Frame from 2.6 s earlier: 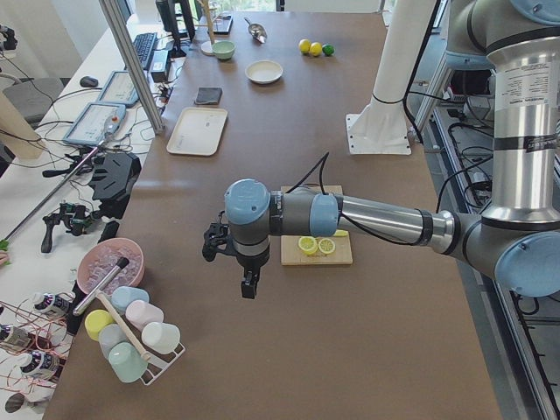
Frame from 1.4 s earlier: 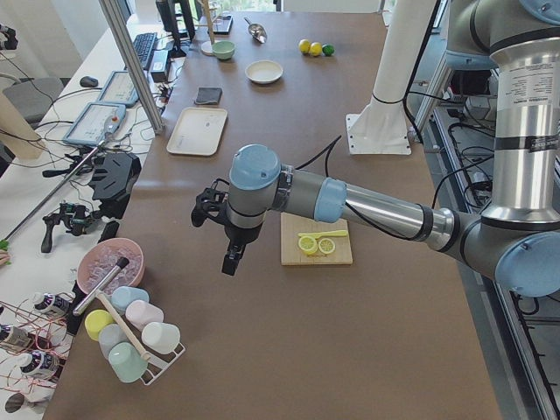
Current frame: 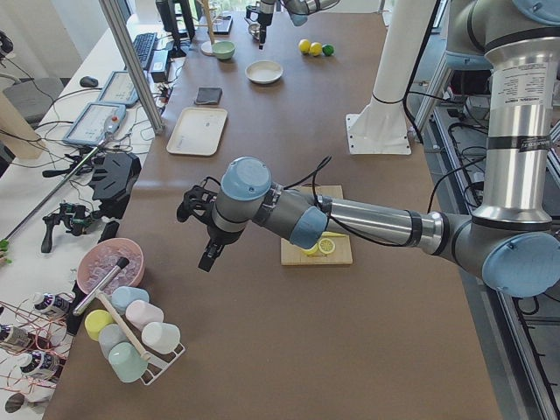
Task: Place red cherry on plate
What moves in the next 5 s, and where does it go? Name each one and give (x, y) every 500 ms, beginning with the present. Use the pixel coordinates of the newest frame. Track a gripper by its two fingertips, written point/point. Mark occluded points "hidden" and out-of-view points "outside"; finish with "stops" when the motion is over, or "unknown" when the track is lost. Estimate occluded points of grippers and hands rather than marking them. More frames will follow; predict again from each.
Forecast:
cream round plate: (263, 72) (263, 72) (262, 73) (261, 84) (261, 103) (264, 116) (270, 127) (274, 136) stops
left gripper: (204, 270)/(207, 267) (204, 270)/(207, 266) (204, 269)/(207, 265) (204, 269)/(207, 265) (205, 269)/(207, 265) (210, 264)/(212, 259) (218, 255)/(220, 251) (232, 245)/(234, 240) (269, 229)/(271, 225) (290, 222)/(292, 217) (300, 218)/(302, 212)
right gripper: (261, 49)/(261, 47) (262, 55)/(262, 54) (263, 62)/(263, 60) (264, 75)/(264, 73) (265, 93)/(265, 91) (266, 99)/(266, 97) (267, 99)/(267, 96) (265, 91)/(265, 89) (250, 54)/(250, 52) (253, 26)/(253, 24) (254, 18)/(254, 16)

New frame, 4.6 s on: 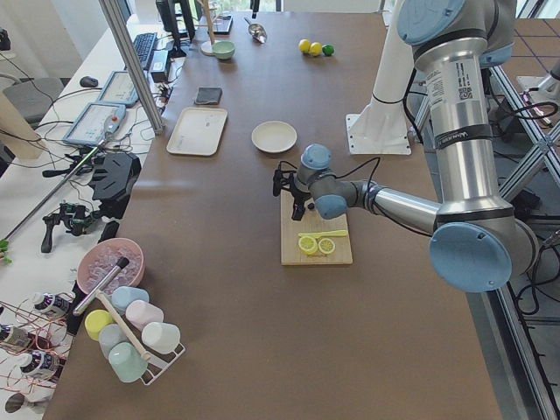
dark red cherry pair: (306, 208) (306, 208) (306, 207) (300, 197) (292, 180) (284, 154) (282, 130) (283, 129) (286, 138) stops
left gripper: (296, 220)/(297, 214) (302, 217)/(303, 212) (308, 213)/(309, 208) (304, 204)/(304, 200) (297, 187)/(297, 183) (289, 161)/(289, 157) (287, 136)/(287, 133) (286, 129)/(285, 125) (285, 129)/(285, 124) (265, 157)/(263, 152) (240, 191)/(237, 185)
right gripper: (254, 18)/(254, 17) (255, 18)/(255, 16) (256, 17)/(256, 16) (256, 17)/(257, 15) (258, 15)/(258, 13) (261, 12)/(261, 10) (265, 12)/(265, 10) (268, 13)/(268, 11) (272, 15)/(272, 13) (274, 14)/(274, 12) (277, 12)/(277, 11)

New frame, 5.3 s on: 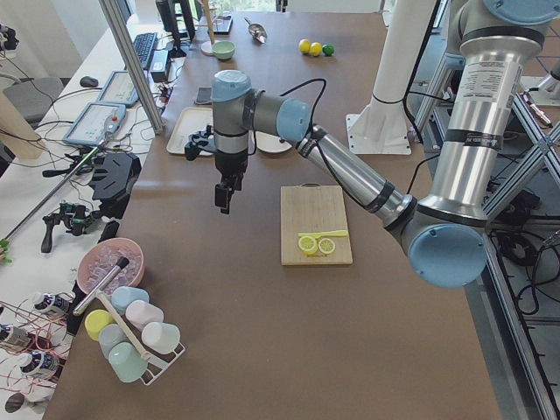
left gripper: (225, 213)/(220, 207) (235, 252)/(233, 246) (246, 291)/(246, 285) (255, 321)/(255, 315) (257, 326)/(258, 319) stops

